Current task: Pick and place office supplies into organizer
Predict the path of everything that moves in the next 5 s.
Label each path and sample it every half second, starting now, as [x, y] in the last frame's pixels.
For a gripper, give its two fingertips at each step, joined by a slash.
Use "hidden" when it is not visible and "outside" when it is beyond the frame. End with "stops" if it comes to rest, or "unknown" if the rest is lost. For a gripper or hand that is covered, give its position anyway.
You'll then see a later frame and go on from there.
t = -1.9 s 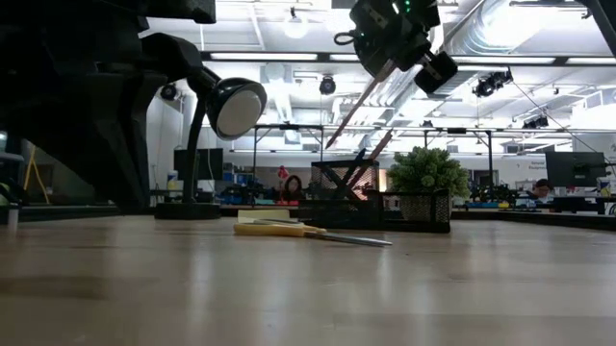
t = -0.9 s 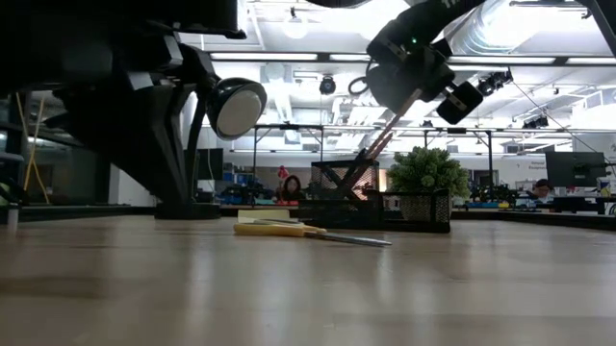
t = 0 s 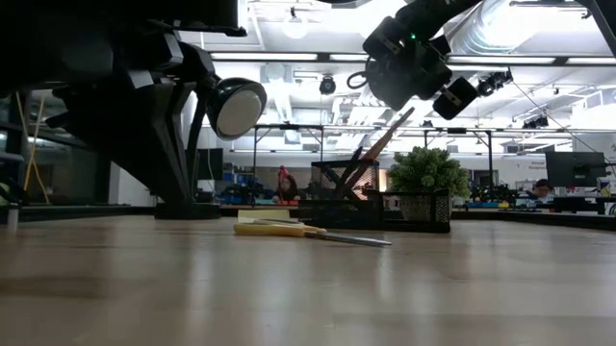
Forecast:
robot's left gripper: [190, 206]/[190, 206] [189, 207]/[189, 207] [187, 208]/[187, 208] [195, 211]/[195, 211] [163, 192]/[163, 192] [181, 107]/[181, 108] [247, 68]/[247, 68] [262, 102]/[262, 102] [290, 118]/[290, 118] [239, 155]/[239, 155] [256, 171]/[256, 171]
robot's right gripper: [416, 79]/[423, 85] [413, 79]/[416, 83] [438, 72]/[438, 72] [483, 18]/[483, 18] [547, 93]/[547, 93] [475, 75]/[475, 75] [453, 85]/[453, 86] [511, 111]/[511, 111] [515, 92]/[515, 92] [502, 46]/[502, 46] [489, 40]/[489, 40]

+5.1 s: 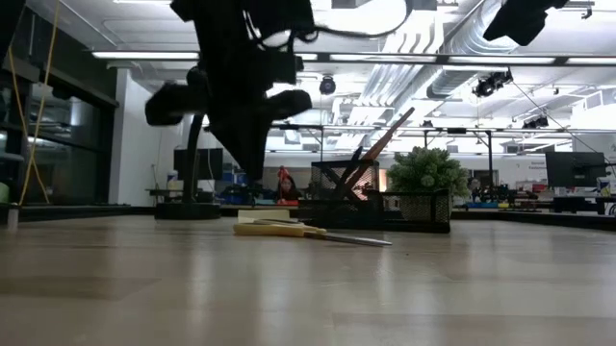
yellow-handled scissors: [302, 232] [302, 232] [302, 232] [291, 233] [281, 233] [296, 217] [314, 168] [337, 103] [346, 82] [350, 98] [346, 125]
robot's left gripper: [257, 180]/[257, 180] [266, 186]/[263, 187] [277, 214]/[256, 220] [277, 229]/[256, 234] [271, 230]/[257, 233] [265, 231]/[260, 232] [293, 175]/[288, 176] [318, 96]/[315, 98] [327, 62]/[324, 65] [335, 76]/[332, 79] [335, 100]/[331, 102]
robot's right gripper: [487, 39]/[486, 39] [475, 55]/[475, 55] [476, 57]/[476, 58] [476, 55]/[476, 56] [476, 55]/[476, 56] [476, 55]/[476, 56] [488, 60]/[488, 61] [506, 45]/[505, 46] stops

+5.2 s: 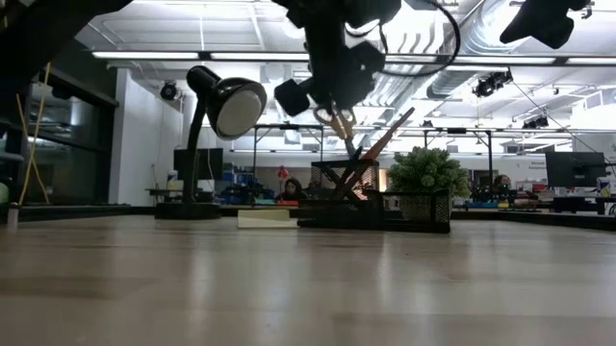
yellow-handled scissors: [344, 136] [342, 148] [342, 155] [338, 163] stops
robot's left gripper: [333, 105]/[330, 108] [326, 118]/[323, 120] [337, 120]/[329, 125] [335, 107]/[318, 118] [347, 59]/[332, 73] [304, 54]/[301, 63] [273, 139]/[265, 150] [276, 177]/[267, 186] [272, 185]/[264, 193] [270, 188]/[264, 195] [292, 190]/[288, 195]

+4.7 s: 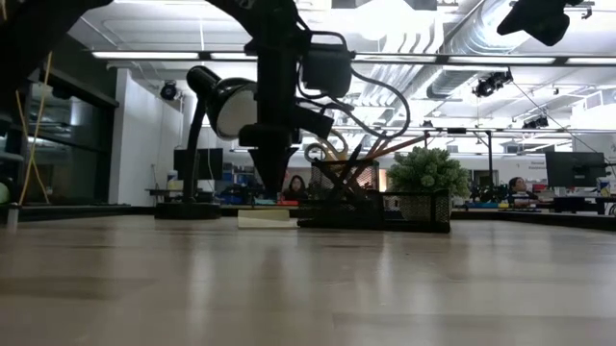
robot's left gripper: [277, 190]/[272, 196] [286, 191]/[280, 196] [284, 189]/[280, 193] [258, 178]/[257, 183] [253, 193]/[252, 199] [257, 218]/[257, 225] [257, 221]/[258, 223] [247, 212]/[247, 212] [277, 164]/[277, 164] [324, 99]/[324, 99] [303, 127]/[303, 127]
robot's right gripper: [498, 33]/[498, 35] [499, 33]/[498, 34] [498, 33]/[498, 34] [496, 31]/[496, 32] [486, 31]/[486, 32] [482, 38]/[482, 39] [482, 38]/[482, 39] [482, 38]/[482, 39] [486, 37]/[486, 38] [492, 32]/[492, 33] [493, 32]/[493, 33]

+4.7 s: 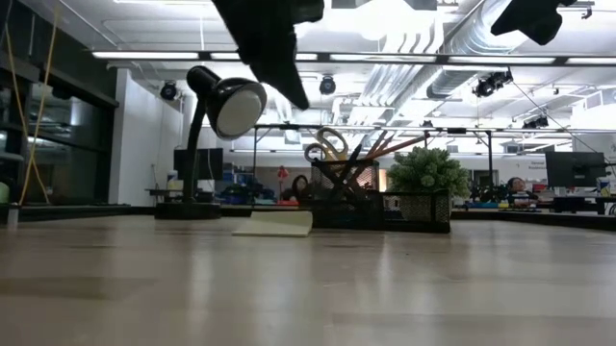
yellow sticky note pad: [275, 225] [275, 225] [275, 225] [274, 226] [292, 206] [341, 155] [377, 131] [383, 147] [395, 145] [406, 150] [406, 172]
robot's left gripper: [310, 108]/[310, 108] [302, 162]/[301, 162] [296, 206]/[288, 208] [291, 221]/[286, 222] [288, 225]/[288, 225] [350, 146]/[350, 146] [377, 114]/[377, 114] [387, 137]/[387, 137] [402, 120]/[402, 120] [413, 140]/[413, 140] [409, 157]/[409, 157]
robot's right gripper: [493, 33]/[493, 34] [493, 31]/[492, 32] [493, 31]/[493, 32] [492, 31]/[492, 32] [492, 31]/[492, 32] [500, 28]/[499, 29] [503, 22]/[503, 24] stops

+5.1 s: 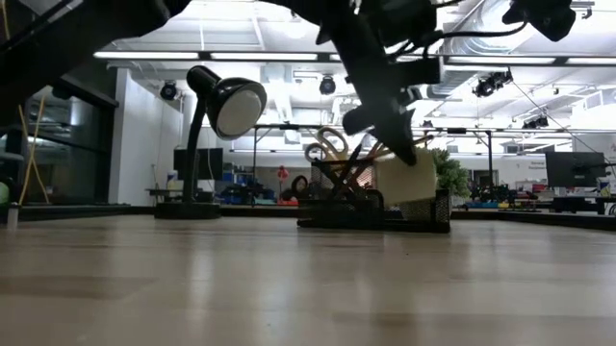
yellow sticky note pad: [405, 177] [404, 179] [405, 197] [406, 213] stops
robot's left gripper: [410, 163]/[410, 163] [407, 164]/[407, 164] [410, 164]/[409, 164] [411, 162]/[409, 165] [398, 141]/[398, 141] [437, 62]/[437, 62] [489, 31]/[489, 31] [377, 16]/[377, 16] [290, 7]/[290, 7] [218, 12]/[218, 12] [191, 40]/[191, 40]
robot's right gripper: [503, 23]/[503, 24] [502, 23]/[502, 24] [503, 23]/[503, 24] [503, 23]/[503, 24] [517, 26]/[517, 27] [518, 26]/[518, 28] [517, 27]/[517, 28] [514, 30]/[513, 30] [510, 30]/[510, 31] [502, 36]/[502, 37] [489, 41]/[489, 42]

